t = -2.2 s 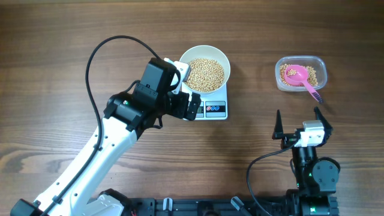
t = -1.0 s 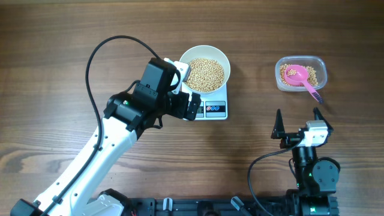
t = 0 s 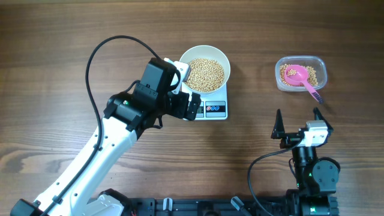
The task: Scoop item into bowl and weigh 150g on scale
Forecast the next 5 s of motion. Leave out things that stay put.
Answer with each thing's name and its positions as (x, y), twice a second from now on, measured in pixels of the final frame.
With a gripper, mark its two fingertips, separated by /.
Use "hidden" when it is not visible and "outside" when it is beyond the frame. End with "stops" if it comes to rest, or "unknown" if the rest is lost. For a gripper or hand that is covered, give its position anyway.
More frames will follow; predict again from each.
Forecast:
robot's left gripper: (171, 92)/(200, 102) (171, 92)/(200, 102) (171, 92)/(200, 102) (171, 92)/(200, 102) (171, 92)/(200, 102) (171, 92)/(200, 102) (170, 89)/(199, 100) (156, 83)/(188, 94) (129, 88)/(161, 94) (112, 101)/(145, 107) (96, 106)/(130, 108)

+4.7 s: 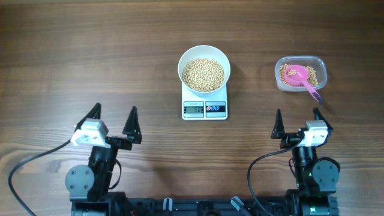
robot's left gripper: (100, 103)/(134, 107) (96, 106)/(130, 109) (98, 116)/(125, 110) (99, 115)/(132, 114) stops

